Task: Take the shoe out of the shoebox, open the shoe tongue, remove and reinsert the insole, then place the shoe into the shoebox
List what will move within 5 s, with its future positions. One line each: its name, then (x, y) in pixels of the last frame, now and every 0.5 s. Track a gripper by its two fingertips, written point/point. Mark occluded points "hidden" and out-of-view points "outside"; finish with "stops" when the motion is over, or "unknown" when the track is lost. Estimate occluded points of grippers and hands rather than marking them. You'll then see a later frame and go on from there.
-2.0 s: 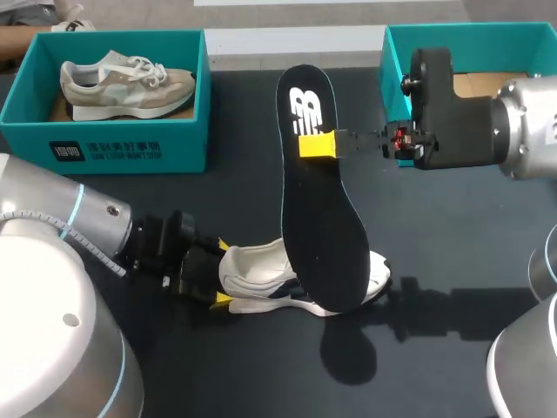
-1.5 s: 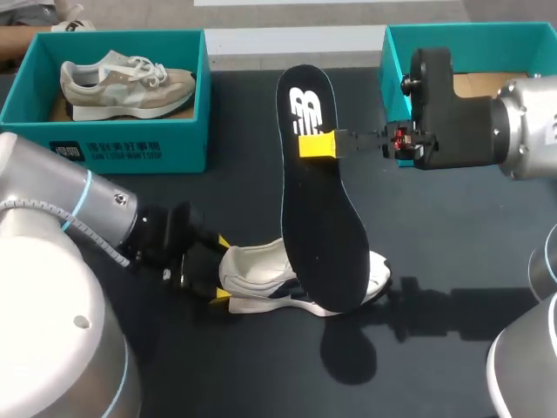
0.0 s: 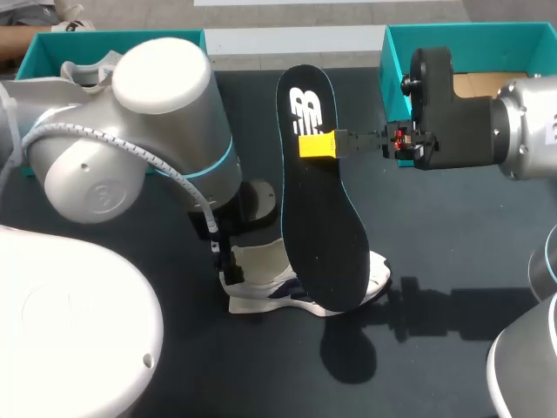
white sneaker: (303, 277) (303, 277) (303, 277) (303, 277) (299, 264) (294, 242) (288, 234) (291, 233) (298, 239) (298, 251) (298, 256)
robot's left gripper: (230, 240)/(237, 283) (251, 222)/(259, 263) (283, 234)/(287, 253) (293, 246)/(297, 262) (294, 255)/(294, 257) (292, 222)/(291, 223) (290, 222)/(289, 222) (298, 223)/(297, 223) (305, 228)/(303, 228) (304, 240)/(302, 240) (316, 246)/(302, 244)

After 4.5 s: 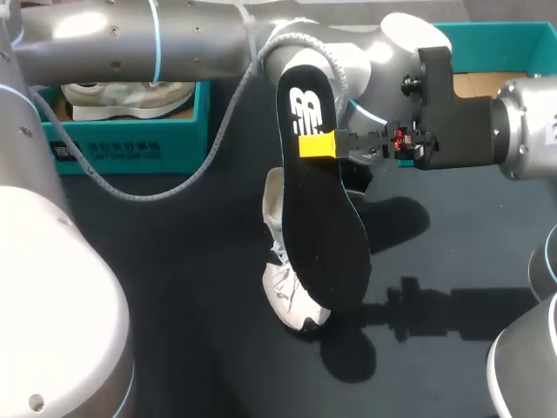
black and blue insole: (319, 194) (319, 194) (319, 194) (336, 178) (371, 160) (376, 146) (372, 142) (364, 137) (344, 123) (327, 122) (306, 130)
robot's left gripper: (304, 240)/(302, 240) (316, 246)/(302, 244) (348, 192)/(304, 195) (338, 152)/(289, 159) (313, 130)/(262, 145) (281, 113)/(230, 132) (269, 101)/(226, 130) (268, 100)/(235, 135) (267, 101)/(234, 136) (269, 89)/(241, 127) (266, 104)/(253, 143)
robot's right gripper: (299, 152)/(299, 152) (299, 152)/(299, 152) (299, 152)/(299, 152) (320, 122)/(320, 123) (366, 110)/(366, 111) (370, 95)/(370, 96) (363, 92)/(363, 93) (363, 89)/(363, 90) (337, 79)/(337, 81) (328, 70)/(328, 72) (310, 90)/(310, 91)

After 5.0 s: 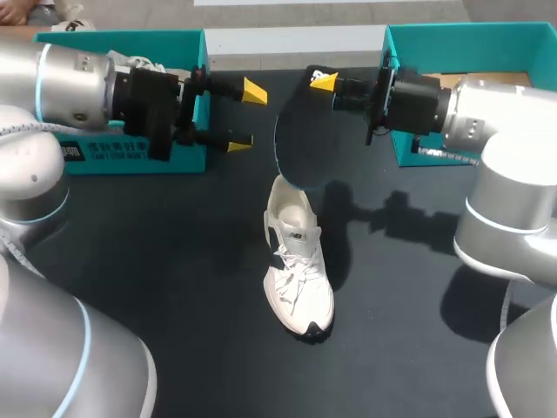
black and blue insole: (306, 130) (285, 141) (276, 134) (266, 131) (252, 130) (240, 133) (235, 139) (232, 137) (227, 126) (229, 128) (234, 135)
robot's left gripper: (266, 104)/(253, 143) (274, 105)/(269, 141) (282, 124)/(281, 132) (277, 129)/(277, 132) (254, 126)/(254, 130) (246, 129)/(245, 132) (244, 136)/(244, 139) (235, 135)/(234, 139) (231, 132)/(231, 136) (233, 134)/(232, 136) (236, 134)/(236, 135)
robot's right gripper: (310, 90)/(310, 91) (292, 101)/(291, 103) (279, 97)/(279, 98) (275, 89)/(275, 103) (305, 88)/(310, 129) (333, 89)/(334, 132) stops

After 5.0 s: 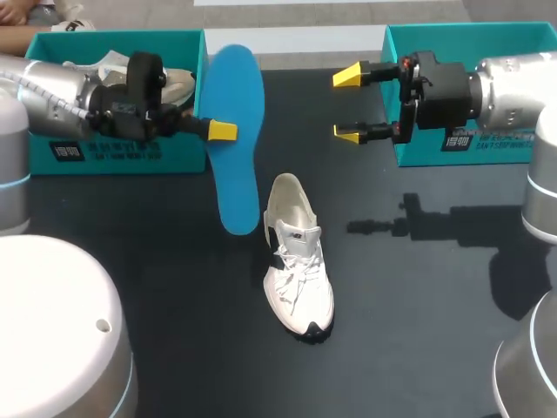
black and blue insole: (234, 135) (238, 150) (246, 152) (254, 154) (259, 156) stops
robot's left gripper: (236, 134)/(236, 135) (240, 138)/(239, 137) (241, 134)/(241, 133) (254, 140)/(253, 137) (263, 136)/(263, 133) stops
robot's right gripper: (333, 89)/(334, 132) (333, 89)/(334, 132) (332, 90)/(333, 132) (310, 98)/(330, 133) (286, 100)/(322, 129) (262, 101)/(312, 118) (246, 102)/(303, 110) (237, 109)/(295, 105) (235, 115)/(294, 106) (238, 113)/(297, 107) (264, 108)/(321, 110)

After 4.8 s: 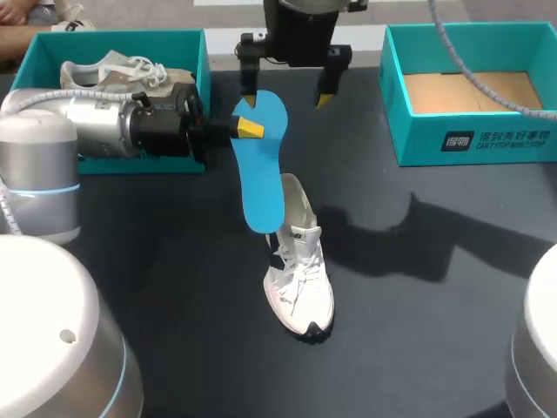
black and blue insole: (261, 159) (261, 159) (261, 159) (261, 159) (261, 159) (261, 159) (258, 141) (253, 112) (247, 93) (242, 88) (239, 97)
robot's left gripper: (263, 139)/(262, 136) (263, 139)/(262, 136) (263, 139)/(263, 136) (263, 139)/(263, 136) (263, 139)/(263, 136) (263, 139)/(263, 136) (262, 129)/(261, 127) (256, 109)/(255, 109) (247, 96)/(247, 98) (248, 101)/(247, 104) (243, 102)/(243, 106)
robot's right gripper: (254, 109)/(311, 107) (274, 109)/(327, 117) (282, 111)/(325, 130) (294, 109)/(325, 133) (306, 117)/(322, 147) (309, 117)/(317, 147) stops

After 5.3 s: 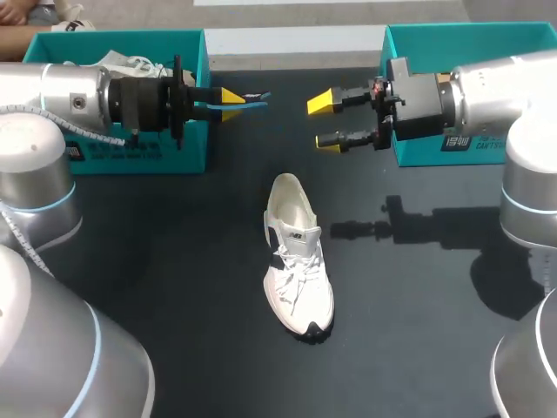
black and blue insole: (237, 102) (245, 104) (252, 120) (265, 121) (278, 121) (282, 119) (282, 102) (284, 95) (285, 100) (286, 106) (286, 112)
robot's left gripper: (244, 107)/(244, 111) (247, 106)/(247, 109) (253, 121)/(253, 123) (271, 124)/(271, 127) (286, 119)/(286, 122) (285, 117)/(285, 122) (250, 105)/(255, 148) (241, 103)/(243, 154) (236, 125)/(237, 173) (237, 161)/(232, 205) (243, 187)/(233, 230)
robot's right gripper: (308, 115)/(316, 145) (308, 115)/(316, 145) (305, 119)/(313, 149) (284, 129)/(289, 151) (279, 135)/(280, 141) (279, 138)/(279, 140) (279, 130)/(279, 131) (280, 128)/(281, 128) (287, 147)/(287, 147) stops

